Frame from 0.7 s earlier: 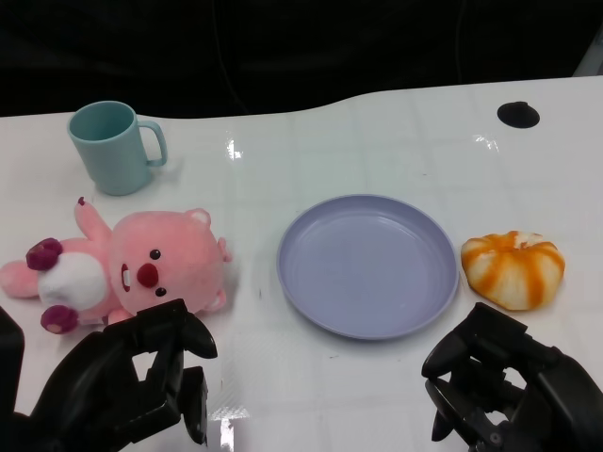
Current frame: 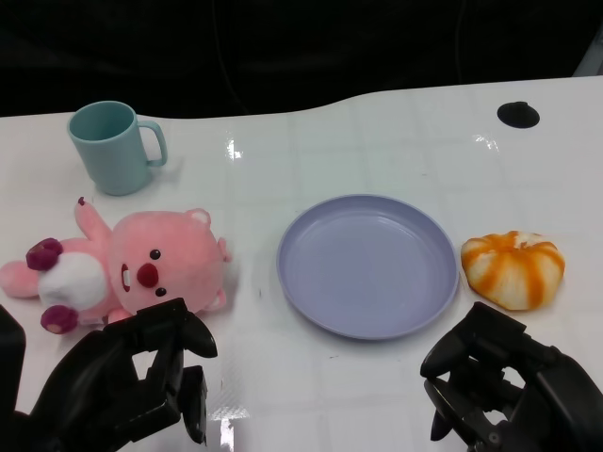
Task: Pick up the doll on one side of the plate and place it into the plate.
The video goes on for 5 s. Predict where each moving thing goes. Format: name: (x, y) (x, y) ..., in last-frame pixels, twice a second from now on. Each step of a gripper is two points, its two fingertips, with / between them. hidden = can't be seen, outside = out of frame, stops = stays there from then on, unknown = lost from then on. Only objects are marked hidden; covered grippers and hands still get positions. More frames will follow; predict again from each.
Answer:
left gripper: (202, 443)/(215, 355) (212, 406)/(214, 323) (223, 370)/(214, 291) (234, 333)/(213, 259) (187, 318)/(180, 224) (141, 303)/(147, 190) (117, 304)/(130, 193) (104, 313)/(115, 216) (100, 305)/(107, 233) (96, 297)/(101, 240) (101, 296)/(102, 242)

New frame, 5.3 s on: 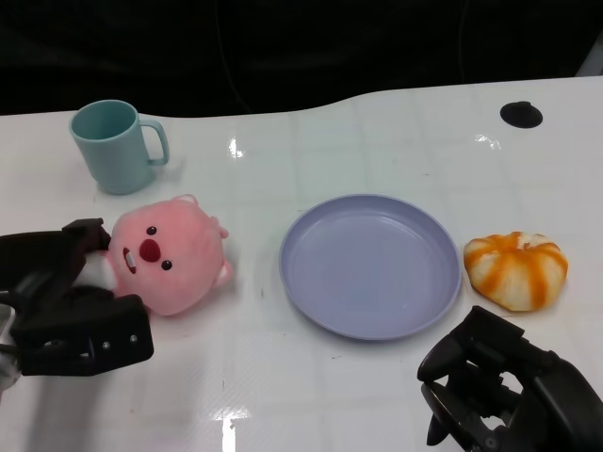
pink plush doll: (128, 265) (162, 243) (231, 221) (306, 214) (356, 224) (365, 234) (368, 243) stops
left gripper: (108, 298)/(106, 241) (146, 278)/(143, 217) (215, 252)/(215, 189) (289, 242)/(292, 182) (338, 248)/(340, 191) (338, 253)/(350, 179) (330, 256)/(356, 161) (295, 245)/(315, 155) (256, 270)/(279, 183) (249, 336)/(261, 276) (217, 422)/(235, 333)
right gripper: (430, 444)/(419, 379) (425, 444)/(416, 379) (423, 445)/(413, 379) (419, 445)/(409, 379) (414, 447)/(402, 381) (414, 447)/(403, 381) (416, 447)/(405, 380) stops

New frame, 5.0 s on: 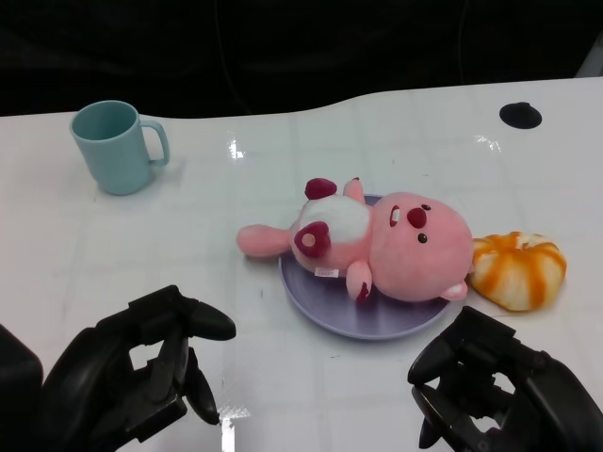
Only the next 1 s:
left gripper: (217, 422)/(235, 333) (217, 439)/(222, 353) (214, 442)/(220, 353)
right gripper: (421, 447)/(410, 380) (434, 449)/(423, 383) (435, 450)/(424, 386)

